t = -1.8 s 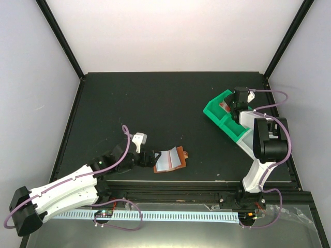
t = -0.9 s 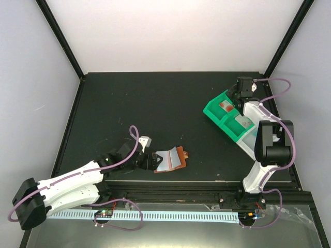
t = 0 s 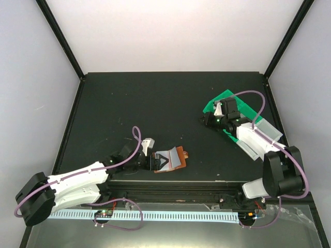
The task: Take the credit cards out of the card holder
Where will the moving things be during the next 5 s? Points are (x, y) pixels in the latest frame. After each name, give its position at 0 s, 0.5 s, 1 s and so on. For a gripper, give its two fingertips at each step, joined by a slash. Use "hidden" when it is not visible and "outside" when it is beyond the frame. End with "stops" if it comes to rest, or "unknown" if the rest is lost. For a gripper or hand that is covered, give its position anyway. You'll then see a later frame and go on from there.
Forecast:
left gripper: (169, 160)/(167, 161) (166, 157)/(164, 159) (162, 159)/(161, 161) (166, 158)/(164, 160) (168, 158)/(167, 160) (170, 158)/(168, 160) (171, 159)/(169, 161) (172, 158)/(171, 160) (174, 157)/(173, 159) (177, 156)/(176, 159) (181, 156)/(180, 158)
right gripper: (201, 118)/(204, 121) (184, 138)/(186, 143) (175, 148)/(177, 151) (178, 155)/(179, 157) (179, 158)/(180, 160) (179, 158)/(180, 160) (179, 159)/(180, 161) (179, 158)/(180, 160) (178, 158)/(179, 160) (181, 157)/(182, 159) (186, 155)/(187, 158)

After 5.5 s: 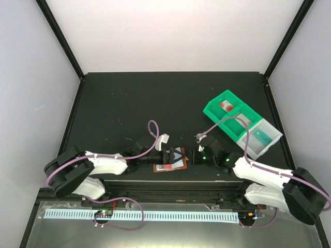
left gripper: (185, 155)/(184, 157) (181, 152)/(179, 154) (170, 153)/(168, 155) (169, 155)/(168, 157) (172, 154)/(170, 156) (174, 154)/(172, 156) (177, 154)/(175, 156) (181, 154)/(180, 156) (182, 153)/(180, 155) (170, 155)/(168, 157) (163, 156)/(162, 159)
right gripper: (191, 153)/(191, 158) (187, 153)/(188, 156) (178, 156)/(179, 158) (177, 160)/(178, 162) (177, 160)/(178, 162) (177, 160)/(178, 162) (178, 160)/(179, 162) (178, 159)/(179, 161) (180, 159)/(181, 161) (180, 160)/(181, 162) (177, 163)/(178, 165)

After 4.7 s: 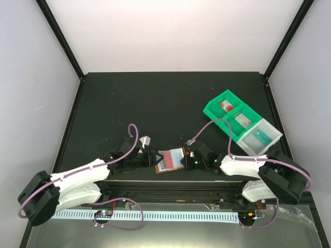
white card with red circles: (166, 160) (165, 160) (166, 160) (166, 159) (167, 158) (171, 157) (174, 157) stops
left gripper: (164, 156)/(163, 159) (163, 157)/(162, 160) (164, 159)/(163, 161) (164, 159)/(163, 161) (168, 157)/(167, 159) (175, 156)/(174, 158) (179, 157)/(178, 159) (179, 157)/(178, 159) (176, 157)/(175, 159) stops

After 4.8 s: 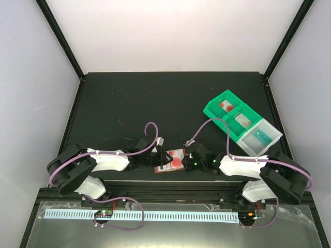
white card with red circles: (175, 159) (175, 159) (175, 159) (175, 159) (175, 159) (174, 158) (169, 157) (165, 155) (161, 153) (163, 151) (160, 148)
left gripper: (173, 158)/(172, 160) (173, 159)/(172, 161) (172, 160)/(171, 161) (171, 159)/(170, 161) (174, 158)/(172, 160) (171, 158)/(170, 159) (166, 157)/(166, 158) (162, 155)/(161, 156) (158, 153)/(157, 154) (159, 152)/(158, 153) (155, 150)/(155, 151)
right gripper: (182, 161)/(183, 163) (181, 161)/(182, 163) (181, 160)/(182, 162) (181, 160)/(182, 162) (181, 160)/(182, 162) (181, 160)/(182, 162) (180, 161)/(181, 163) (180, 161)/(181, 163) (179, 161)/(180, 162) (177, 152)/(178, 151) (175, 152)/(177, 150)

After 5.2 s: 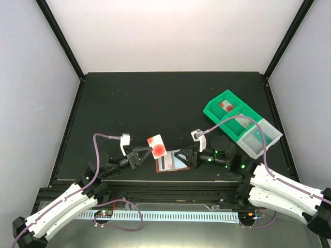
white card with red circles: (157, 147) (149, 137) (150, 135) (156, 139) (162, 160) (165, 164) (165, 156) (162, 147) (162, 145) (181, 125) (206, 106)
left gripper: (153, 148)/(152, 149) (145, 140)/(144, 141) (146, 138)/(145, 140) (149, 143)/(147, 144) (152, 153)/(149, 147) (156, 158)/(155, 155) (157, 152)/(156, 152) (153, 146)/(151, 145) (152, 147)/(150, 143) (155, 149)/(149, 145) (157, 152)/(148, 147)
right gripper: (174, 154)/(176, 152) (164, 139)/(166, 141) (157, 137)/(159, 139) (163, 142)/(164, 143) (170, 160)/(171, 161) (172, 164)/(173, 165) (172, 159)/(173, 160) (171, 151)/(172, 152) (171, 149)/(172, 150) (188, 130)/(189, 131) (209, 111)/(210, 113)

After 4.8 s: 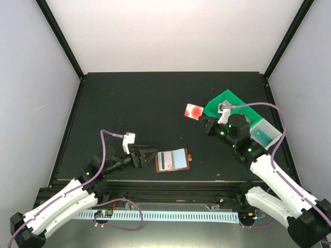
white card with red circles: (194, 112) (222, 99) (226, 105) (227, 106) (227, 106) (227, 106) (227, 106) hidden (227, 106) stops
left gripper: (157, 150)/(148, 146) (157, 153)/(147, 148) (157, 153)/(147, 150) (157, 153)/(146, 151) (157, 154)/(148, 153) (157, 155)/(150, 154) (159, 157)/(155, 156) (163, 157)/(161, 159) (166, 159)/(164, 161) (164, 160)/(163, 162) (162, 161)/(161, 163)
right gripper: (199, 118)/(200, 119) (223, 103)/(224, 104) (223, 104)/(224, 105) (223, 101)/(225, 103) (224, 99)/(226, 102) (225, 96)/(228, 100) (215, 100)/(218, 104) (201, 122)/(203, 125) (185, 147)/(186, 150) (178, 153)/(179, 155) (171, 159)/(173, 161)

